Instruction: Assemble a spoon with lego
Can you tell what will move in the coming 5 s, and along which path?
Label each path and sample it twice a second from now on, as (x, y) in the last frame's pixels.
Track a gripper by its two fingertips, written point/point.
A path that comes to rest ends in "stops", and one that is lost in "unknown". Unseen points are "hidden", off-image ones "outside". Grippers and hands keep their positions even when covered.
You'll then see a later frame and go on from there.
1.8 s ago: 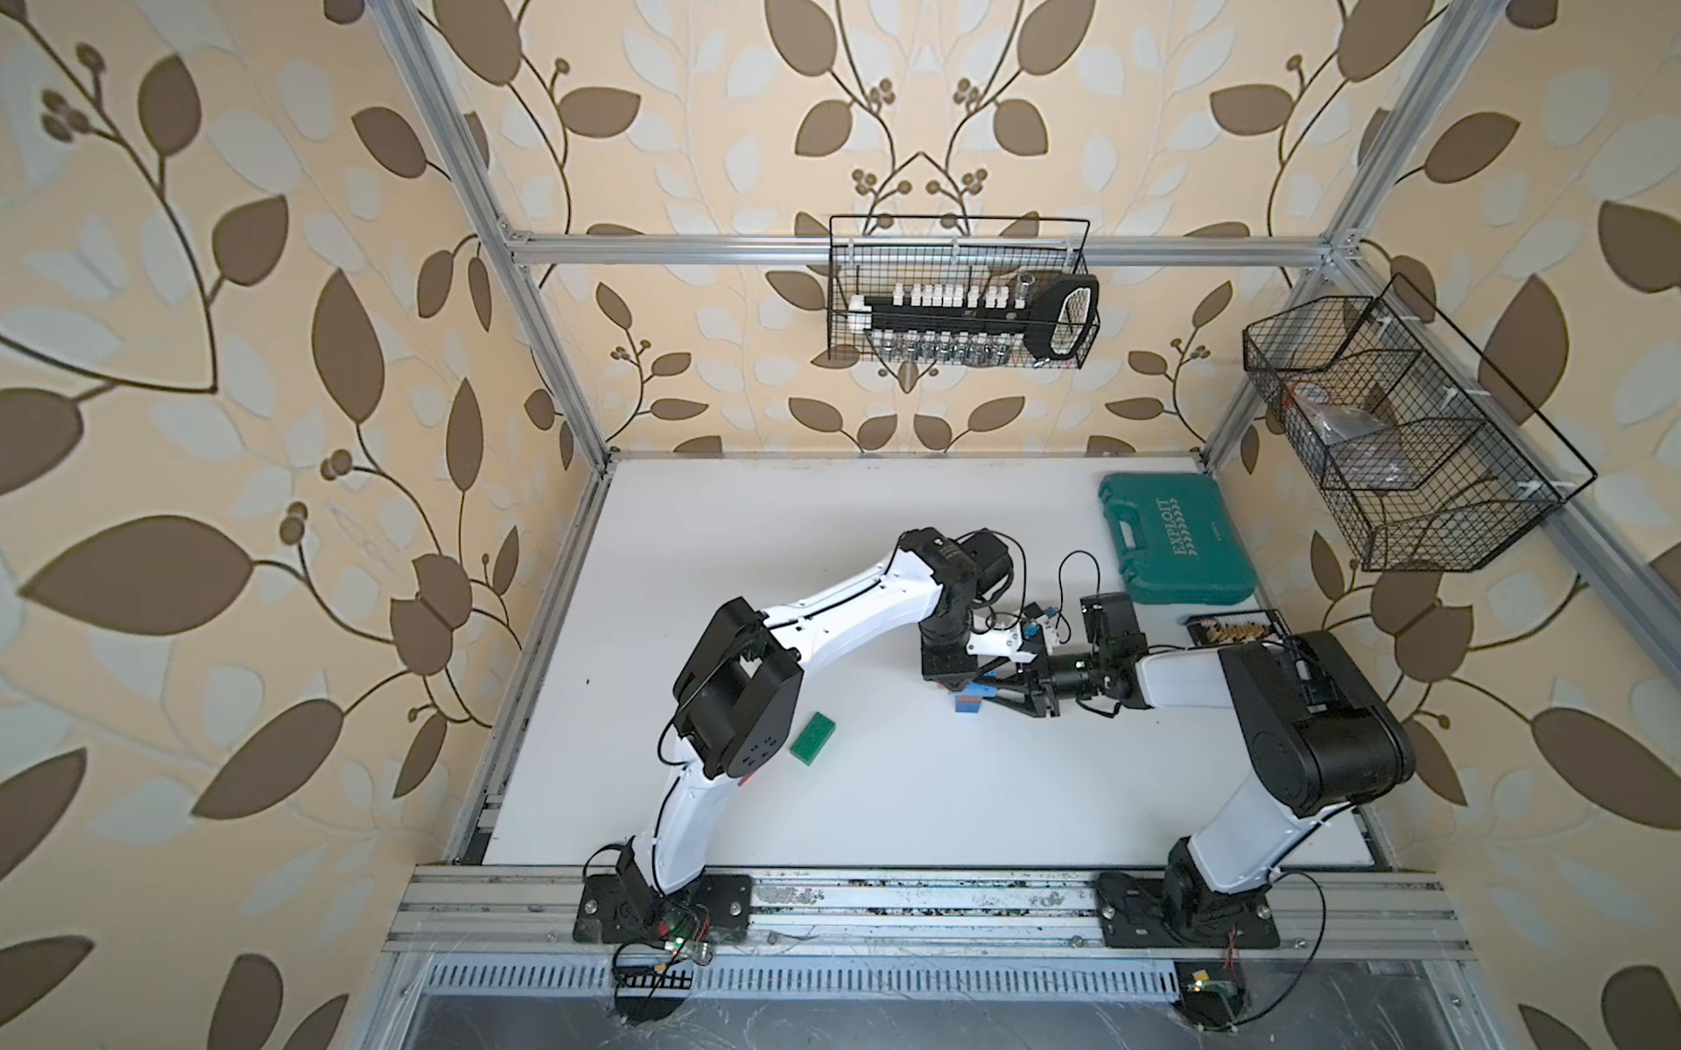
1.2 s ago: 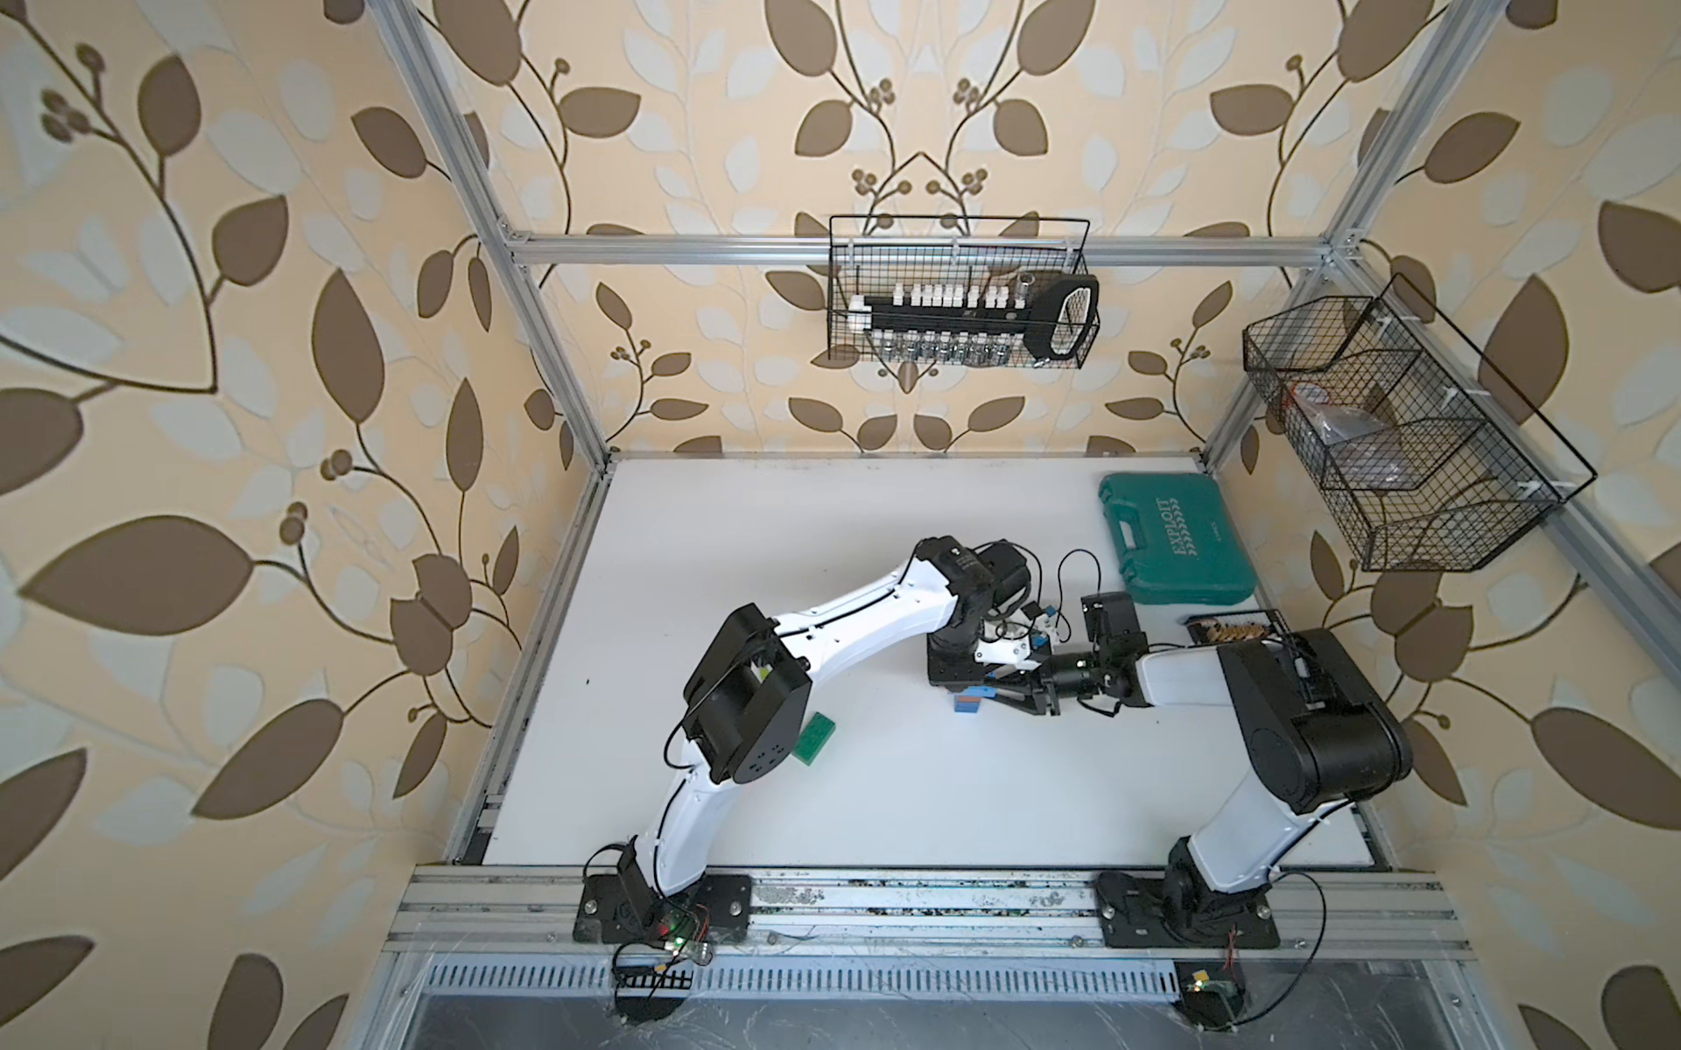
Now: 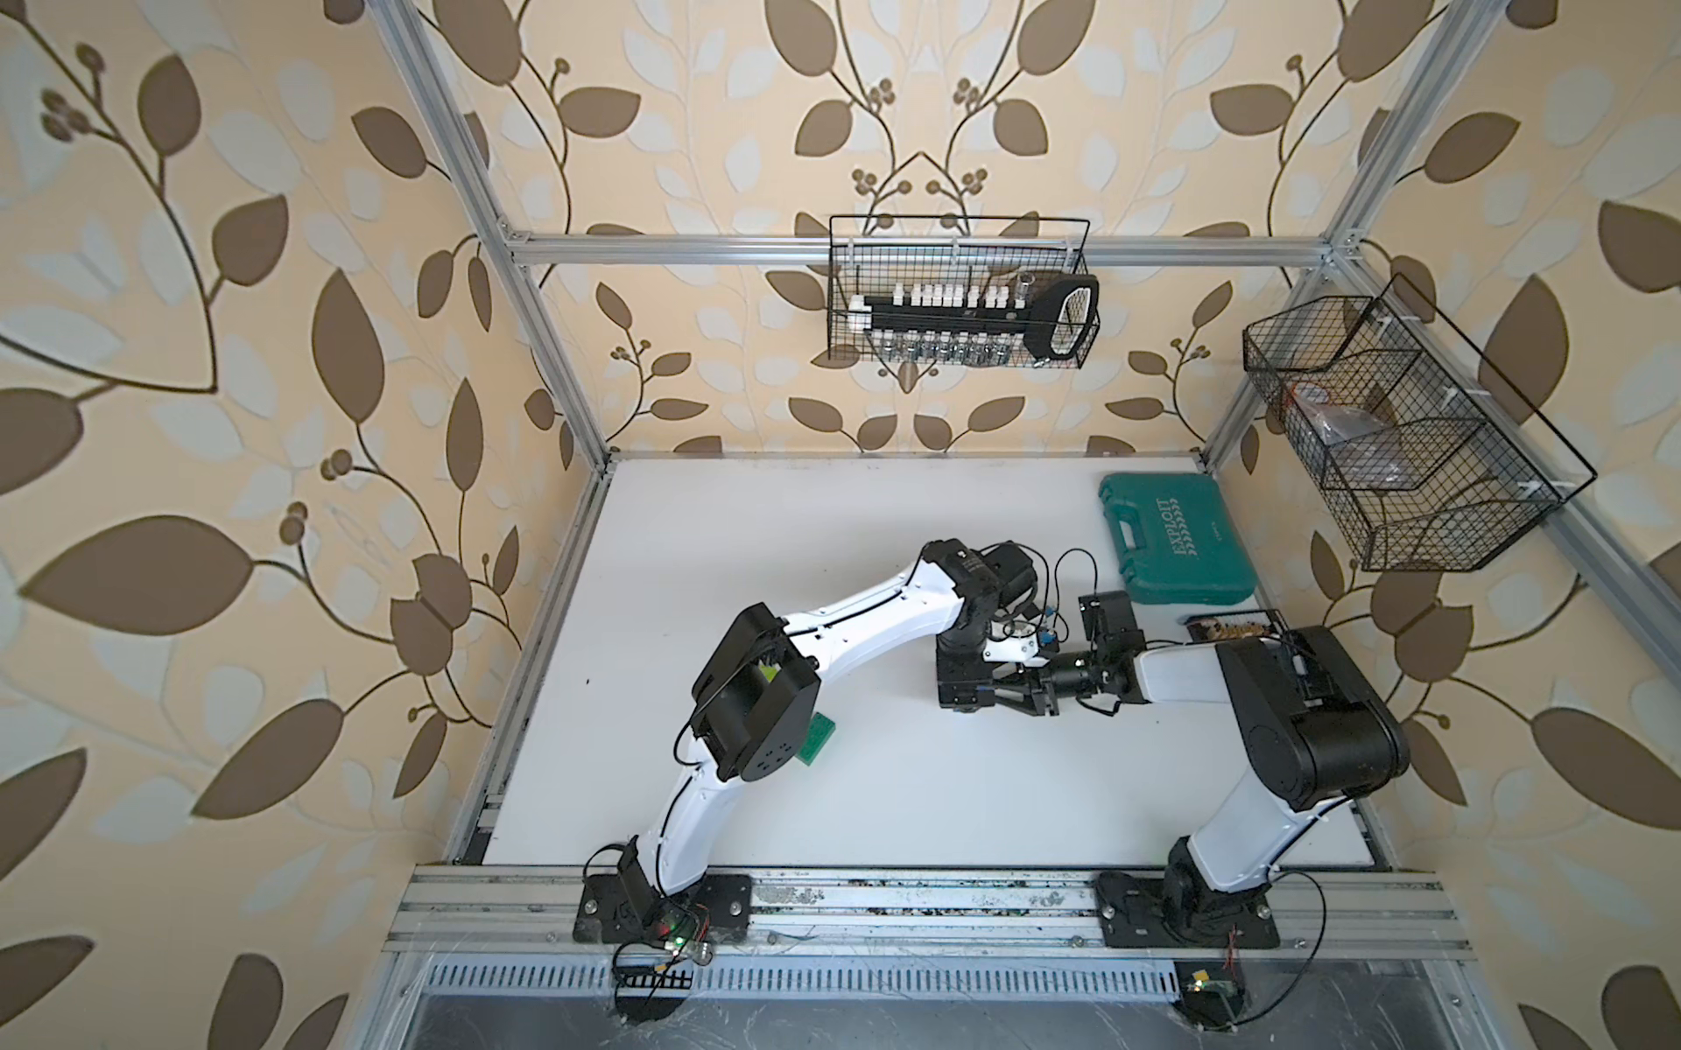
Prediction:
dark green lego brick: (814, 738) (814, 738) (814, 738) (814, 738) (815, 738) (827, 743) (851, 745) (853, 745) (854, 748) hidden (1019, 675)
robot's left gripper: (965, 647)/(970, 713) (968, 635)/(973, 702) (956, 592)/(972, 663) (714, 482)/(797, 508) (657, 576)/(737, 578) (646, 609)/(726, 606) (655, 615)/(733, 613) (654, 622)/(732, 620) (655, 625)/(733, 621) (666, 628)/(743, 626) (725, 654)/(789, 661)
robot's right gripper: (975, 680)/(981, 695) (973, 674)/(987, 699) (1005, 651)/(1026, 675) (925, 674)/(973, 664) (795, 722)/(851, 703) (813, 739)/(865, 714) (831, 755)/(867, 733) (838, 743)/(854, 730) (841, 751)/(862, 732) (851, 708)/(864, 693) (1019, 679)/(1023, 658)

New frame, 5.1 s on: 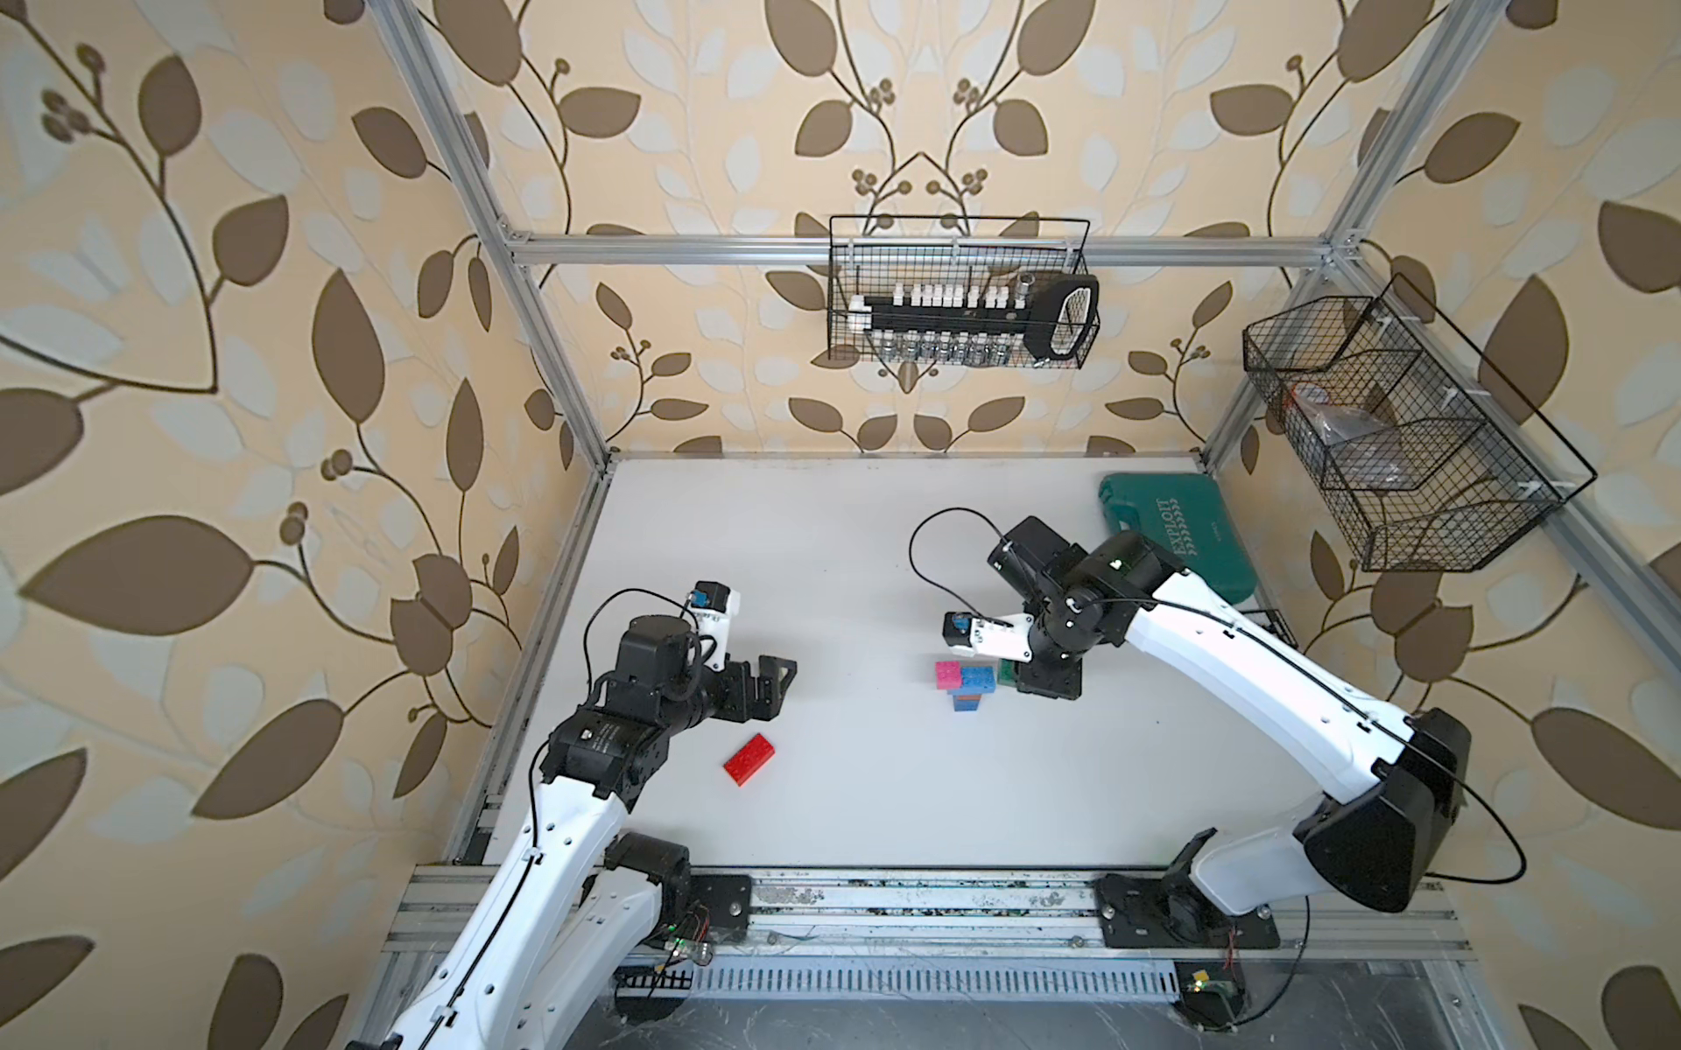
dark green lego brick: (1019, 675) (1002, 677) (988, 673) (982, 669) (980, 670) (980, 672) (980, 673) (979, 674) (975, 672) (972, 672) hidden
robot's left gripper: (730, 659)/(793, 667) (813, 688)/(867, 723) (831, 691)/(880, 736) (832, 690)/(881, 734) (832, 690)/(880, 734) (831, 690)/(880, 734) (830, 689)/(879, 732) (828, 689)/(878, 732) (827, 689)/(877, 732) (826, 689)/(876, 732) (810, 679)/(865, 717)
robot's right gripper: (1023, 687)/(1024, 666) (1004, 686)/(1001, 666) (997, 684)/(993, 666) (988, 677)/(985, 659) (985, 679)/(983, 661) (985, 682)/(982, 664) (983, 684)/(980, 667) (980, 685)/(978, 668) (977, 685)/(974, 667) (971, 689)/(967, 657) (965, 660)/(973, 602)

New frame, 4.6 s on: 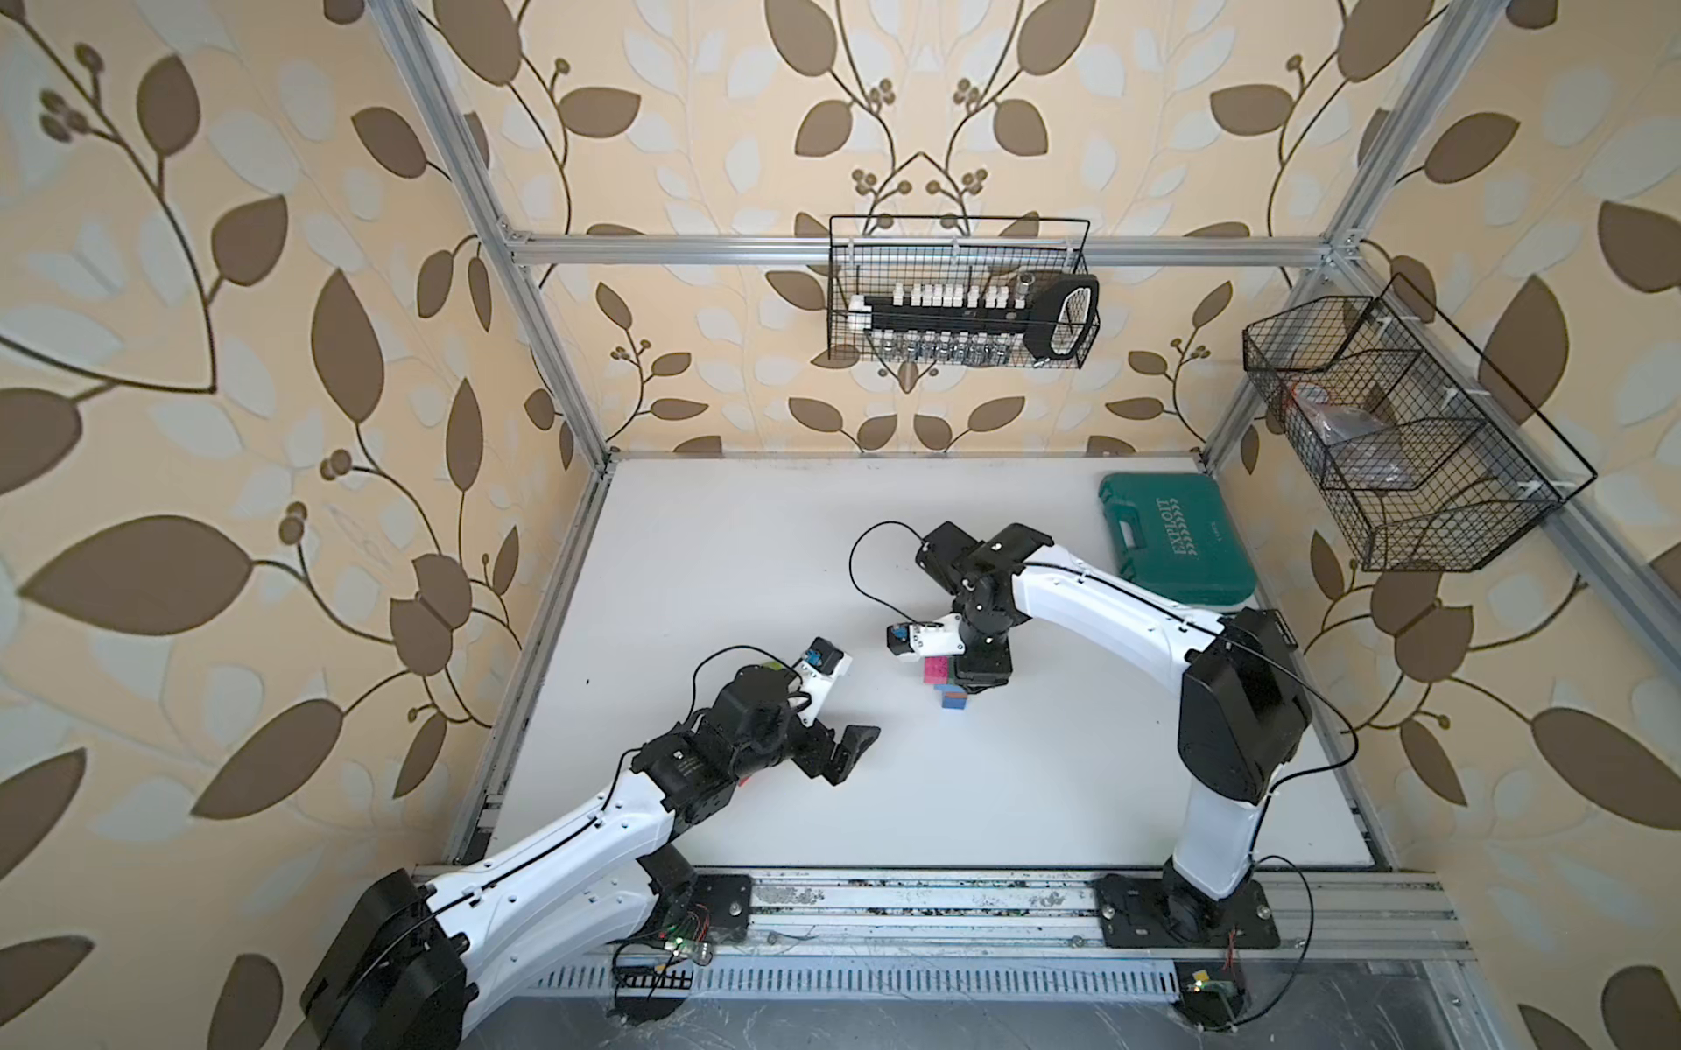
red lego brick: (749, 759) (749, 759) (749, 759) (749, 759) (757, 763) hidden hidden (796, 780) (836, 741) (960, 614) (975, 647)
robot's left gripper: (825, 688)/(876, 731) (792, 656)/(854, 686) (609, 602)/(678, 573) (552, 655)/(604, 601) (558, 664)/(609, 610) (571, 657)/(620, 605) (577, 655)/(625, 604) (577, 656)/(626, 605) (595, 646)/(645, 601) (699, 643)/(753, 633) (794, 708)/(848, 733)
robot's right gripper: (971, 691)/(967, 652) (959, 641)/(977, 576) (862, 636)/(920, 578) (758, 745)/(816, 705) (729, 748)/(789, 714) (793, 790)/(839, 748) (770, 777)/(790, 752) (787, 783)/(802, 759) (810, 753)/(822, 736) (966, 639)/(973, 621) (976, 656)/(979, 637)

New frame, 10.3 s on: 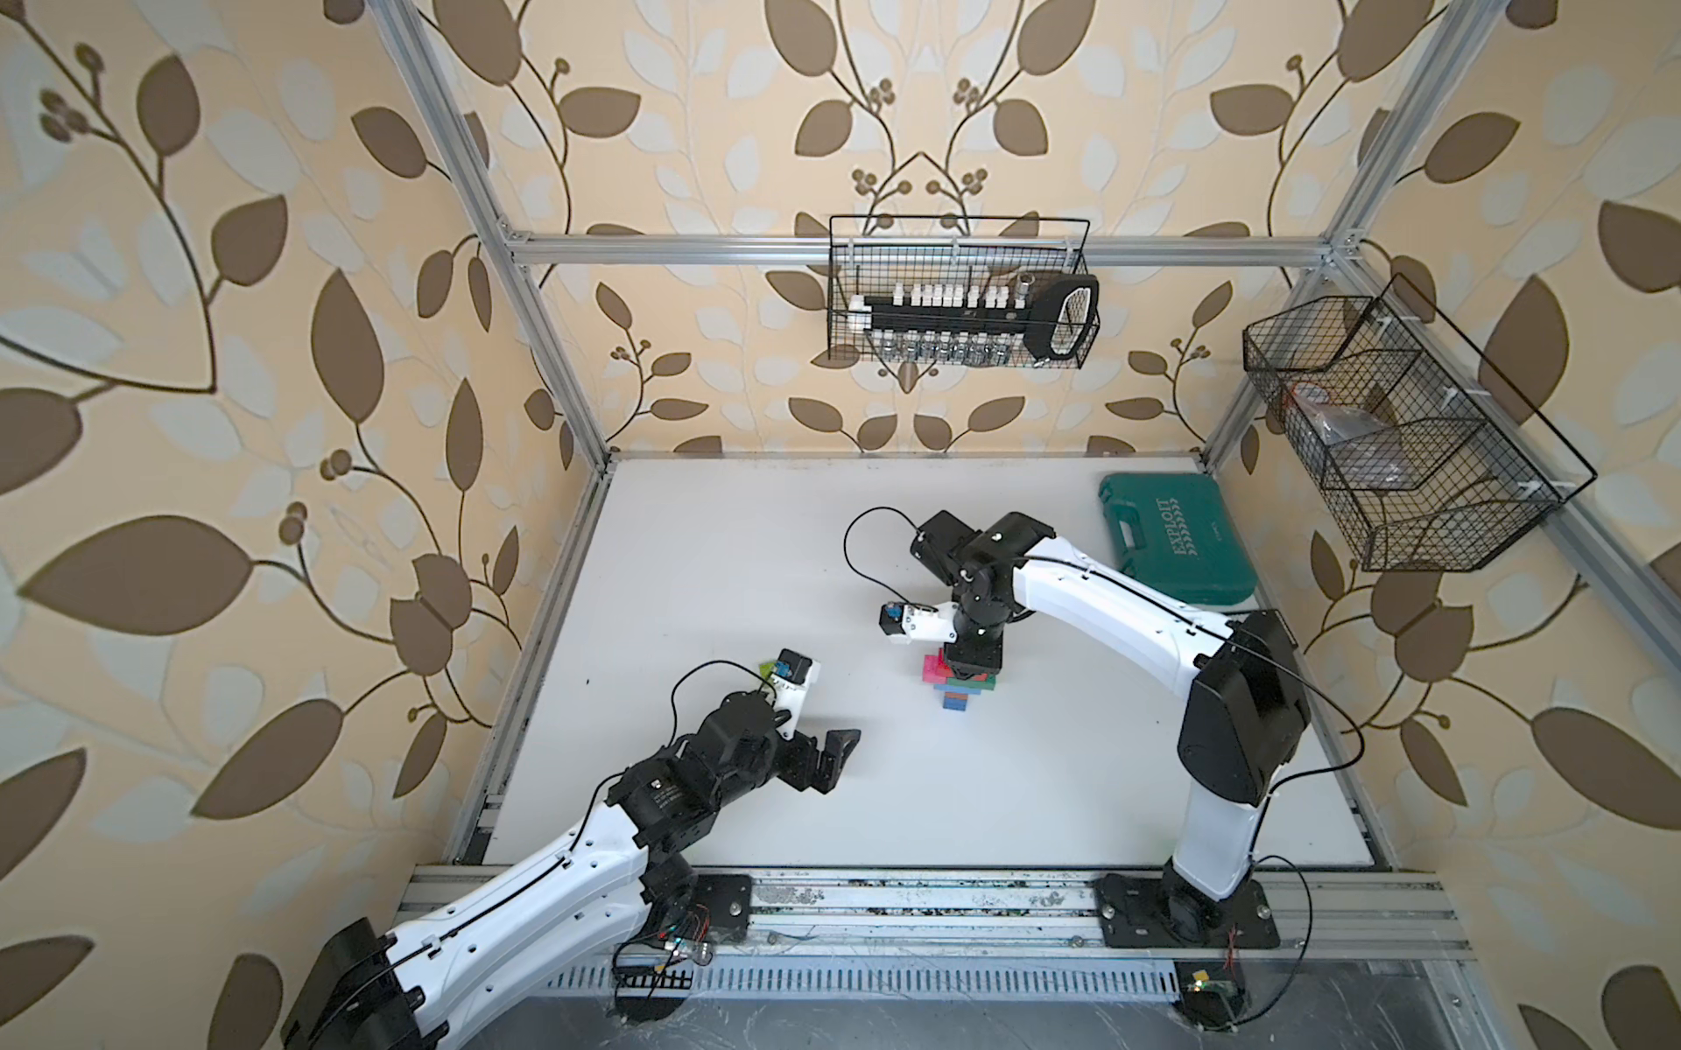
robot's left gripper: (799, 704)/(856, 735) (799, 705)/(857, 735) (799, 705)/(857, 735) (799, 705)/(856, 735) (799, 709)/(856, 739) (801, 696)/(860, 728) (798, 694)/(857, 725) (669, 615)/(731, 593) (592, 634)/(638, 584) stops
robot's right gripper: (961, 674)/(962, 657) (962, 674)/(964, 656) (961, 674)/(963, 657) (962, 676)/(964, 658) (960, 679)/(962, 661) (960, 679)/(962, 661) (963, 688)/(967, 649) (925, 595)/(962, 545) (797, 650)/(842, 622) (763, 679)/(801, 660) (763, 672)/(785, 661)

